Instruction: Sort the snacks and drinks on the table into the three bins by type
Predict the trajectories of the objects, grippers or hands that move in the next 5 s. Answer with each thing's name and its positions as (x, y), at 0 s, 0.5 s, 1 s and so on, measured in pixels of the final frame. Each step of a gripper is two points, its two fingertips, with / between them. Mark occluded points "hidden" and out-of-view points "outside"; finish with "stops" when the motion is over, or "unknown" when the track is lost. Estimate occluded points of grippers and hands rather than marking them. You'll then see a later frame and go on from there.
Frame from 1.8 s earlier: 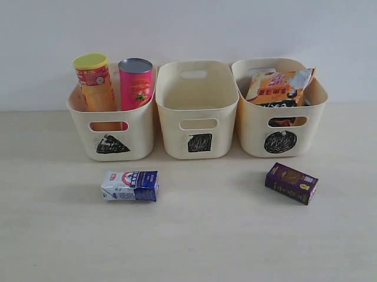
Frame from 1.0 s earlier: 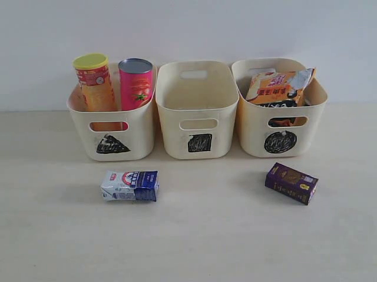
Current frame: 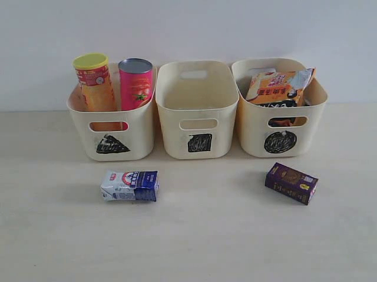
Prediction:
robot's left gripper: outside outside outside outside outside (10, 135)/(12, 136) (82, 162)/(83, 164) (111, 155)/(110, 181) (136, 166)/(130, 204) (138, 168)/(136, 204) (138, 178)/(137, 204)

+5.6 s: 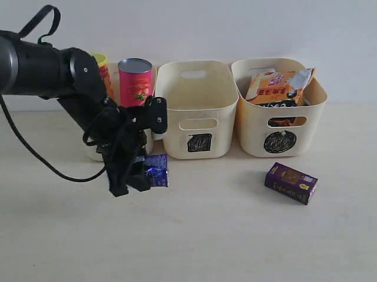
blue and white milk carton: (142, 172) (174, 112) (183, 61) (186, 69) (192, 103) (197, 117) (201, 118) (204, 119) stops
robot's left gripper: (145, 167)/(145, 188) (182, 99)/(189, 121) (170, 46)/(187, 62) (180, 54)/(197, 68) (182, 69)/(200, 84) (179, 54)/(208, 78) (213, 68)/(214, 69) (248, 125)/(249, 127) (262, 171)/(262, 174) (299, 170)/(280, 197) (312, 159)/(300, 206)

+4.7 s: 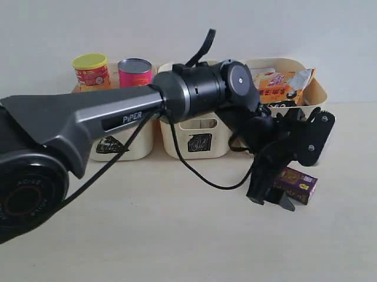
purple drink carton: (291, 183) (291, 183) (291, 183) (291, 182) (290, 180) (283, 179) (276, 171) (277, 127) (264, 71) (223, 41) (209, 67)
robot's left gripper: (313, 159)/(291, 206) (313, 153)/(308, 200) (302, 164)/(300, 206) (299, 170)/(306, 209) (290, 168)/(301, 192) (286, 159)/(295, 181) (278, 164)/(283, 190) (277, 111)/(282, 142) (248, 37)/(263, 66) (214, 27)/(233, 47) (202, 45)/(218, 63)

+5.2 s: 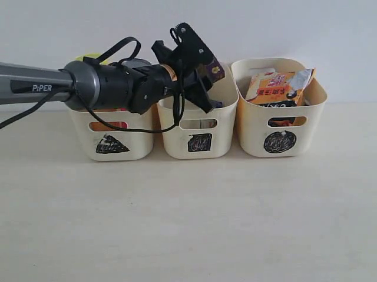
purple drink carton: (204, 76) (193, 130) (191, 136) stops
robot's left gripper: (197, 60)/(212, 78) (195, 57)/(215, 81) (218, 55)/(219, 58) (192, 81)/(191, 84) (142, 83)/(143, 86) (41, 162)/(43, 164) (11, 164)/(14, 166) (21, 195)/(24, 197) (14, 174)/(17, 175) outside outside

